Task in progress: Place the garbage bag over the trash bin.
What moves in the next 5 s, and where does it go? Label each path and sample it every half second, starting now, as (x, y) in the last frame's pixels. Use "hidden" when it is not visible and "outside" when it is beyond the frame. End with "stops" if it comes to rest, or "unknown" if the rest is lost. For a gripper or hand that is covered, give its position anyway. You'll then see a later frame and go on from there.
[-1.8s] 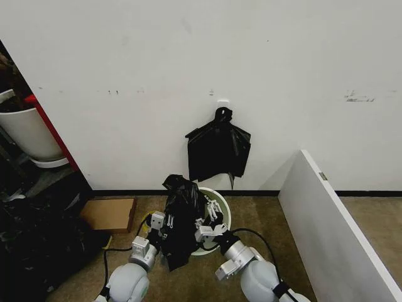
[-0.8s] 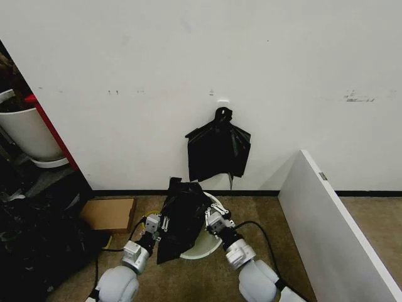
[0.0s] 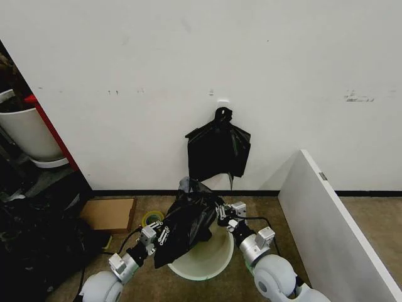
black garbage bag: (187, 220) (188, 217) (183, 216) (186, 211) (183, 207) (185, 201) (184, 192) (191, 192) (193, 192) (191, 191) (184, 188)
pale green trash bin: (199, 239) (194, 238) (187, 226) (187, 221) (182, 214) (186, 206) (187, 200) (194, 200) (196, 199) (195, 198) (188, 193)
robot's left gripper: (172, 217) (168, 215) (160, 205) (159, 198) (153, 194) (156, 189) (155, 184) (160, 184) (163, 184) (161, 183) (150, 178)
robot's right gripper: (216, 199) (221, 201) (221, 203) (223, 203) (224, 204) (243, 207) (203, 224) (184, 229) (185, 222) (187, 221) (192, 222)

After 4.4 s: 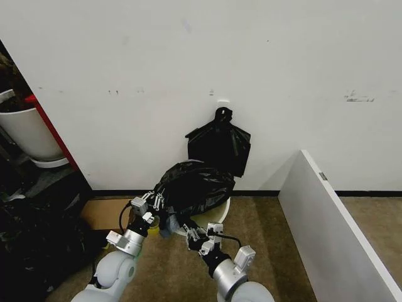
black garbage bag: (193, 191) (186, 189) (181, 186) (181, 185) (187, 185) (193, 192) (193, 198) (191, 199) (193, 200) (201, 205) (206, 214)
pale green trash bin: (196, 199) (189, 194) (185, 190) (184, 188) (188, 188) (194, 194) (194, 200) (191, 201) (193, 200) (201, 203) (206, 210)
robot's left gripper: (161, 184) (151, 179) (150, 177) (148, 174) (153, 176) (161, 182) (161, 184) (159, 186) (164, 184) (173, 189) (177, 195)
robot's right gripper: (186, 222) (191, 222) (201, 222) (202, 228) (208, 225) (211, 221) (232, 230) (238, 219) (206, 217) (201, 208) (208, 205)

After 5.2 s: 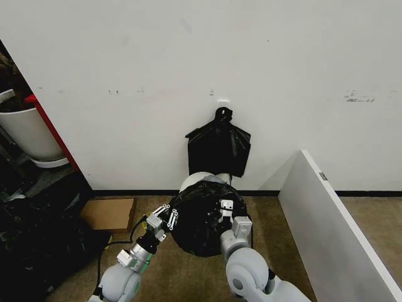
black garbage bag: (207, 217) (212, 220) (214, 224) (214, 224) (211, 221) (213, 222) (215, 224) (215, 222) (208, 213) (204, 209) (205, 215)
pale green trash bin: (207, 213) (211, 216) (214, 219) (214, 219) (211, 215) (213, 216) (216, 217) (216, 216) (209, 208) (205, 206) (205, 212)
robot's left gripper: (179, 198) (181, 201) (185, 205) (185, 206) (179, 200) (182, 198) (188, 202) (184, 199) (174, 190) (170, 184) (174, 194)
robot's right gripper: (211, 202) (212, 200) (213, 202) (214, 203) (212, 210) (199, 223) (199, 222) (208, 218) (206, 212) (189, 211) (203, 207)

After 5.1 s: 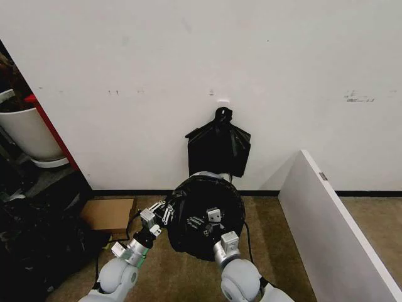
black garbage bag: (205, 216) (197, 208) (189, 194) (182, 181) (182, 178) (183, 178) (186, 181) (190, 184) (195, 187) (196, 189) (195, 191)
pale green trash bin: (205, 213) (199, 207) (191, 194) (184, 183) (183, 180) (186, 181) (189, 182) (194, 185) (199, 188) (199, 190) (197, 193)
robot's left gripper: (174, 195) (166, 190) (155, 179) (147, 174) (149, 172) (151, 173) (151, 172) (155, 175) (161, 183) (164, 182) (160, 179)
robot's right gripper: (201, 205) (198, 206) (200, 203) (220, 208) (208, 219) (208, 215) (209, 220) (212, 215) (222, 208) (218, 214) (238, 218)

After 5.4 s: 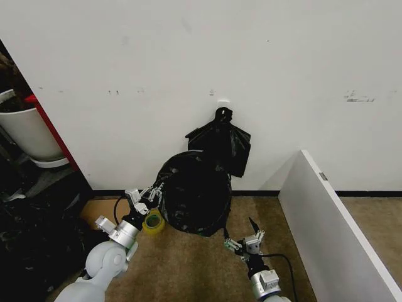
black garbage bag: (193, 193) (192, 196) (190, 198) (190, 207) (190, 216) (192, 214) (198, 222) (199, 230) stops
pale green trash bin: (195, 194) (193, 197) (191, 199) (190, 206) (191, 213) (193, 215) (198, 224) (198, 234) stops
robot's left gripper: (161, 179) (161, 179) (160, 178) (161, 190) (161, 199) (160, 200) (171, 216) (173, 220) (170, 218) (148, 191) (134, 193)
robot's right gripper: (240, 226) (233, 220) (229, 223) (255, 192) (240, 191) (258, 177) (261, 173) (257, 176) (255, 177) (256, 182) (266, 191)

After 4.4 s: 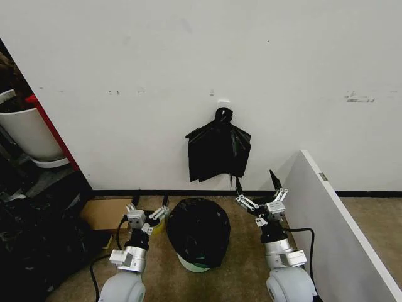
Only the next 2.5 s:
robot's left gripper: (153, 197) (135, 193) (135, 192) (136, 195) stops
robot's right gripper: (257, 179) (259, 194) (274, 189) (280, 190) (275, 188) (274, 187)

